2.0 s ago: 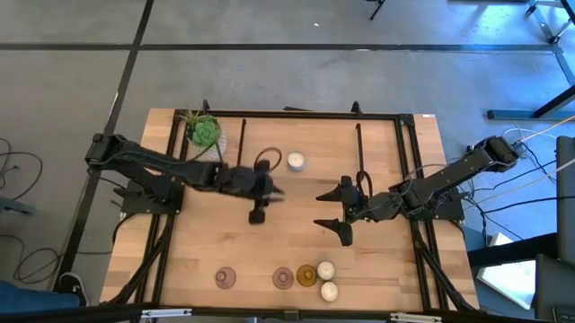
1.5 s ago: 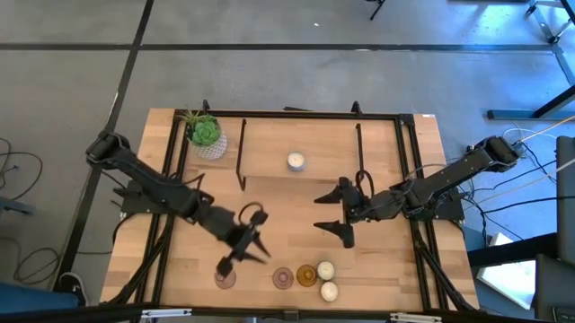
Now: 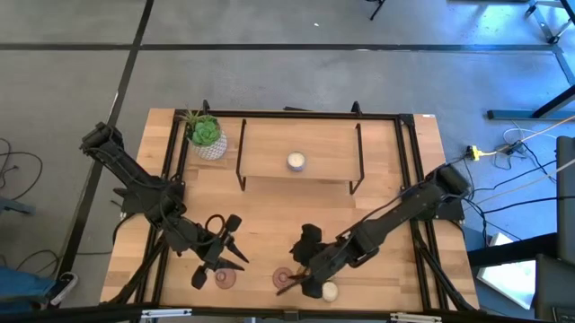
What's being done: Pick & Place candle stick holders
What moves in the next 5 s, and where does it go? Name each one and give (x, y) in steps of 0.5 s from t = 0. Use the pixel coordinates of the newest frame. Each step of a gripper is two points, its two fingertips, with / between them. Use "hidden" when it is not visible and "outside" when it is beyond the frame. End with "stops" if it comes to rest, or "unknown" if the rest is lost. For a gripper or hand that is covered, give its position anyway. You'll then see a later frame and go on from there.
robot's right gripper: (288, 277)/(290, 252) (286, 269)/(292, 250) (280, 300)/(277, 280) (282, 296)/(277, 273) (282, 283)/(282, 263) (282, 276)/(286, 259) (284, 278)/(290, 262) (285, 275)/(290, 260) (288, 262)/(295, 247) (296, 256)/(302, 247) (300, 245)/(301, 243)

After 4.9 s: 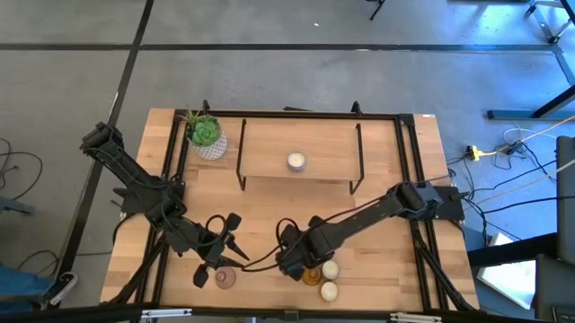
robot's right gripper: (299, 248)/(301, 245) (304, 238)/(305, 236) (307, 224)/(308, 222) (316, 241)/(316, 239) (327, 261)/(326, 258) (313, 261)/(311, 248) (316, 255)/(314, 242) (315, 252)/(314, 243) (315, 247)/(315, 245) (315, 246)/(315, 244) (321, 237)/(320, 236)

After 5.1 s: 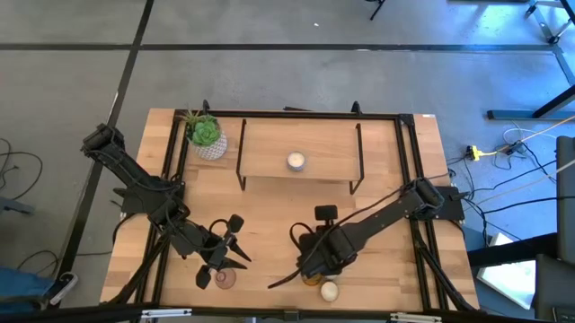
robot's right gripper: (322, 235)/(322, 233) (316, 230)/(316, 228) (305, 209)/(305, 208) (314, 181)/(314, 179) (321, 158)/(321, 157) (332, 148)/(332, 147) (342, 139)/(342, 138) stops

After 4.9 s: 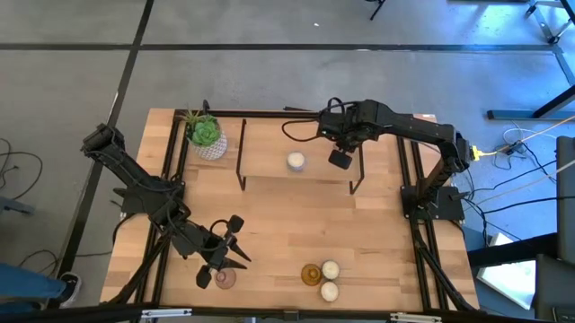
robot's left gripper: (251, 261)/(247, 267) (251, 261)/(247, 267) (251, 261)/(247, 267) (252, 259)/(249, 265) (252, 259)/(249, 265) (253, 260)/(249, 266) (253, 261)/(250, 267) (252, 264)/(249, 270) (250, 267)/(247, 273) (259, 250)/(257, 257) (275, 254)/(273, 259)
robot's right gripper: (345, 142)/(346, 139) (344, 142)/(345, 139) (341, 147)/(346, 138) (337, 144)/(342, 133) (312, 190)/(314, 178) (307, 245)/(305, 230) (279, 248)/(280, 234) (278, 246)/(279, 232) (284, 245)/(282, 231) (328, 225)/(324, 211) (325, 230)/(322, 216)

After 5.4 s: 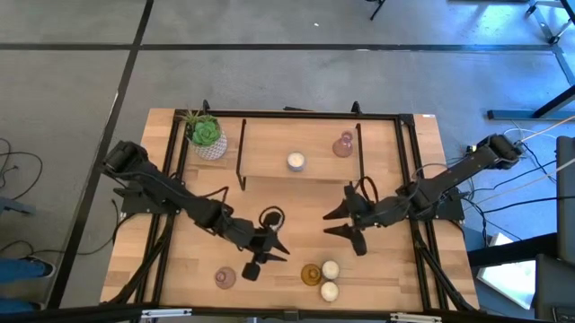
amber glass candlestick holder: (311, 275) (311, 275) (311, 275) (311, 275) (311, 275) (306, 265) (300, 253) (297, 248) stops
robot's left gripper: (289, 254)/(287, 260) (283, 250)/(282, 256) (277, 254)/(276, 260) (275, 256)/(274, 262) (275, 257)/(273, 262) (275, 257)/(273, 263) (273, 246)/(272, 252) (267, 233)/(267, 239) (284, 234)/(283, 244) (291, 237)/(289, 250) (294, 239)/(292, 252)
robot's right gripper: (324, 232)/(323, 219) (316, 259)/(313, 246) (317, 288)/(313, 274) (315, 290)/(312, 277) (316, 285)/(314, 272) (309, 272)/(308, 259) (294, 264)/(294, 251) (300, 283)/(301, 269) (316, 262)/(324, 249) (317, 248)/(327, 237) (312, 248)/(321, 236)

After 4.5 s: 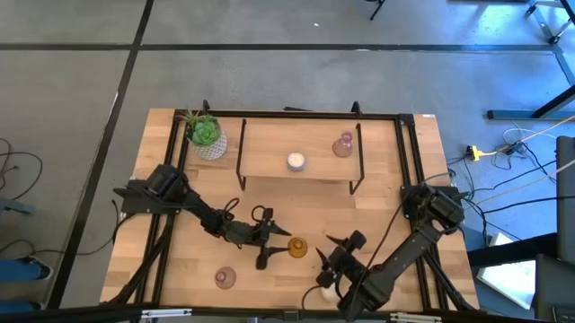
amber glass candlestick holder: (297, 248) (297, 248) (295, 247) (292, 246) (289, 245) (288, 243) (290, 245) (287, 236) (286, 197) (283, 151) (292, 128)
robot's left gripper: (291, 237)/(290, 250) (294, 239)/(292, 252) (294, 237)/(293, 250) (294, 236)/(293, 249) (294, 236)/(292, 249) (294, 235)/(293, 245) (295, 240)/(294, 248) (292, 231)/(292, 239) (290, 190)/(291, 198) (284, 141)/(286, 149) (296, 122)/(298, 129)
robot's right gripper: (316, 247)/(327, 236) (312, 248)/(320, 237) (299, 248)/(305, 238) (292, 251)/(297, 241) (294, 255)/(299, 245) (298, 254)/(303, 243) stops

